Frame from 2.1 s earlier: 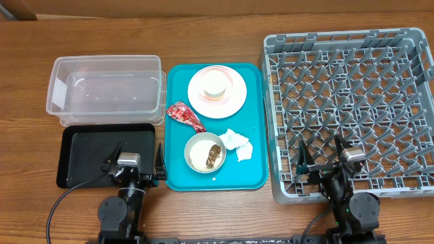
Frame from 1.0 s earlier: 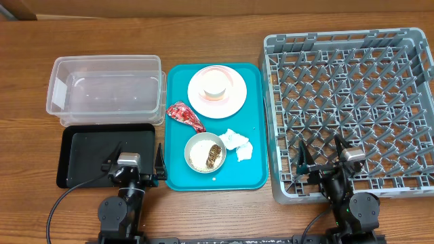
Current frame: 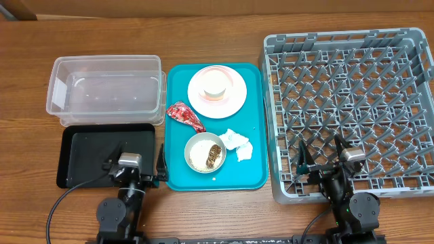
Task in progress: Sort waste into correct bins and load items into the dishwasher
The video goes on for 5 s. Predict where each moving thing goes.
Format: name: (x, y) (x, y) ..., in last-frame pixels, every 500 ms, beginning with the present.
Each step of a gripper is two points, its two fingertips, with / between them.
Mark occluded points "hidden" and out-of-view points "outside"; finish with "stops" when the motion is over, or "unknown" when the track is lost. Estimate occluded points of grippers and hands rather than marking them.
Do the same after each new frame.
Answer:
small grey-white bowl: (205, 152) (205, 152) (205, 152) (205, 152) (205, 152) hidden hidden hidden hidden (189, 150) (189, 150)
white rice: (203, 155) (203, 155) (203, 155) (203, 155) (203, 155) hidden hidden hidden hidden (189, 152) (189, 152)
robot's left gripper: (126, 142)/(162, 145) (113, 149)/(154, 152) (146, 125)/(151, 125) (191, 146)/(192, 146) (228, 151)/(235, 152) (223, 151)/(233, 153) (224, 152)/(230, 153) (224, 155)/(224, 155) (202, 152)/(213, 154) (205, 150)/(213, 151) (208, 148)/(213, 149)

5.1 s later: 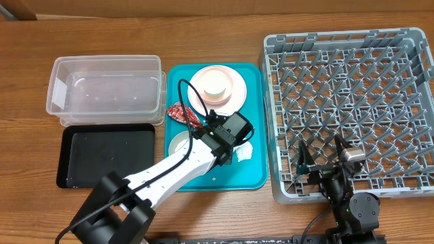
small grey-white bowl: (189, 150) (189, 149) (187, 147) (185, 147) (191, 149) (194, 149) (195, 148) (195, 146) (188, 142) hidden (110, 144)
brown food scrap: hidden hidden hidden hidden hidden (200, 156) (200, 155) (200, 154) (195, 151) hidden (108, 151)
white rice: (189, 152) (189, 152) (187, 150) (185, 150) hidden (193, 152) (194, 151) (194, 150) (187, 146) hidden (106, 148)
robot's left gripper: (208, 148)/(213, 149) (208, 149)/(212, 150) (207, 149)/(207, 149) (205, 151)/(205, 151) (211, 155)/(211, 155) (216, 155)/(216, 155) (216, 151)/(216, 151) (214, 149)/(214, 149) (202, 144)/(202, 144) (152, 140)/(152, 140) (118, 131)/(118, 131)

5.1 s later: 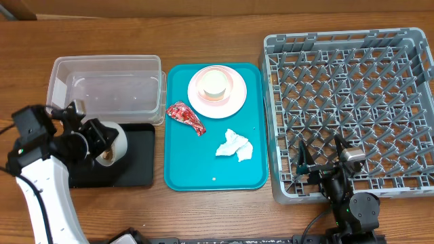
small grey-white bowl: (110, 144) (108, 142) (105, 135) (110, 133) (106, 133) (105, 134) (114, 134) (124, 135) (152, 139) (185, 149) (191, 164)
brown food scrap: (108, 151) (104, 152) (101, 151) (100, 161) (90, 173) (85, 176) stops
white rice: (106, 148) (105, 148) (101, 146) (106, 153) (109, 158) stops
robot's left gripper: (117, 132)/(117, 132) (111, 131)/(111, 131) (102, 129)/(102, 129) (105, 127)/(105, 127) (103, 124)/(103, 124) (91, 130)/(91, 130) (91, 129)/(91, 129) (111, 133)/(111, 133) (151, 127)/(151, 127) (213, 155)/(213, 155) (213, 168)/(213, 168)

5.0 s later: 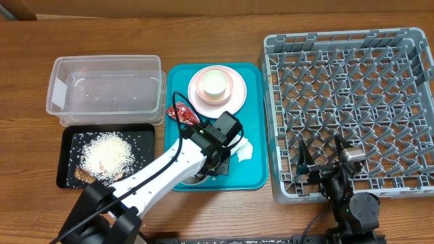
crumpled white napkin: (235, 145) (235, 145) (235, 145) (235, 145) (236, 146) (237, 148) hidden hidden (120, 101) stops
robot's left gripper: (212, 168)/(212, 168) (202, 163)/(213, 165) (223, 120)/(244, 126) (234, 133)/(253, 138) (241, 140)/(245, 140) (235, 117)/(235, 117) (150, 96)/(150, 96) (119, 96)/(120, 95) (103, 99)/(127, 85) (150, 100)/(174, 92) (195, 118)/(212, 112)

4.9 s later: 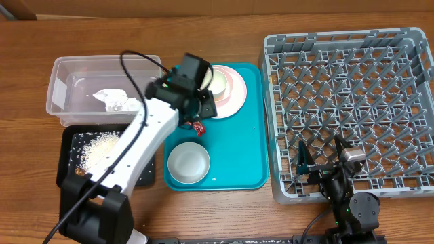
red foil wrapper: (186, 117) (186, 117) hidden hidden (178, 83) (103, 77) (119, 88) (123, 91) stops
robot's left gripper: (191, 115)/(211, 109) (193, 122)/(204, 117) (193, 128)/(202, 123) (196, 127)/(196, 127) (189, 106)/(189, 106) (129, 92)/(129, 92) (125, 92)/(133, 81) (147, 95)/(158, 85) (194, 137)/(203, 136) (224, 139)/(236, 142) (226, 135)/(238, 137)
robot's right gripper: (301, 141)/(334, 135) (301, 141)/(334, 135) (301, 141)/(334, 135) (301, 141)/(334, 135) (301, 141)/(334, 135) (301, 141)/(334, 135) (301, 141)/(334, 135) (301, 141)/(334, 135) (301, 141)/(334, 135) (301, 141)/(334, 135) (293, 146)/(325, 135)

